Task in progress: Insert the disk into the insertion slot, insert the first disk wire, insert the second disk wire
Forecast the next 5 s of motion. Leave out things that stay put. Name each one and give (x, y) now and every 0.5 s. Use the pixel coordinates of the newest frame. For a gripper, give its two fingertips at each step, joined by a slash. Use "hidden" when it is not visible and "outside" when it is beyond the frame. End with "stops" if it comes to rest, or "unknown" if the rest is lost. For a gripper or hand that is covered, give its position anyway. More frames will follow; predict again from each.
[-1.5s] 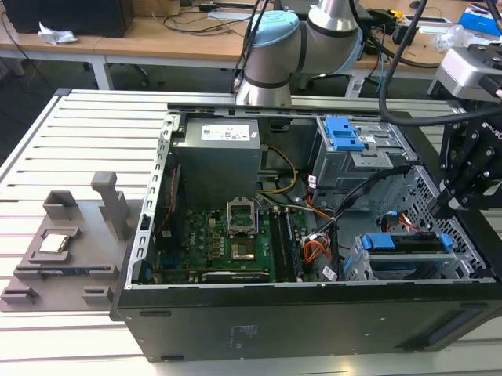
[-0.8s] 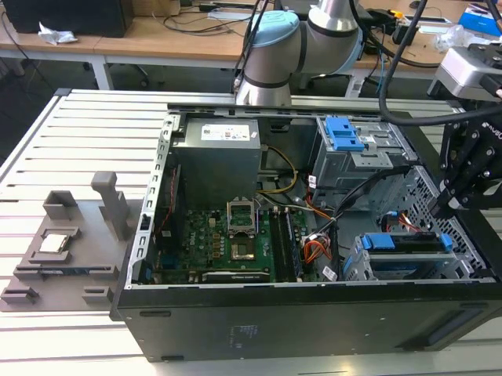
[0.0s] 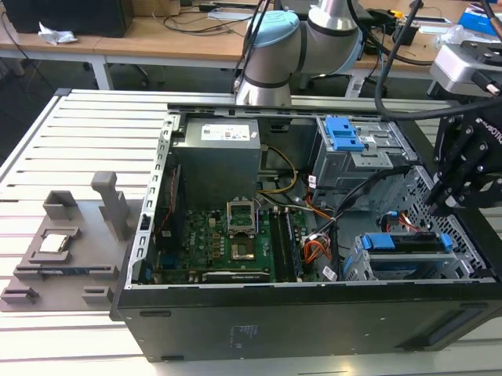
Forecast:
gripper: (437, 205)/(442, 214) (424, 199)/(429, 208) (409, 203)/(413, 212) (395, 206)/(399, 215) (392, 211)/(396, 219) (391, 216)/(396, 224) (393, 220)/(395, 223) (395, 222)/(396, 224) (399, 224)/(401, 226) (403, 227)/(404, 230) (406, 227)/(408, 230)

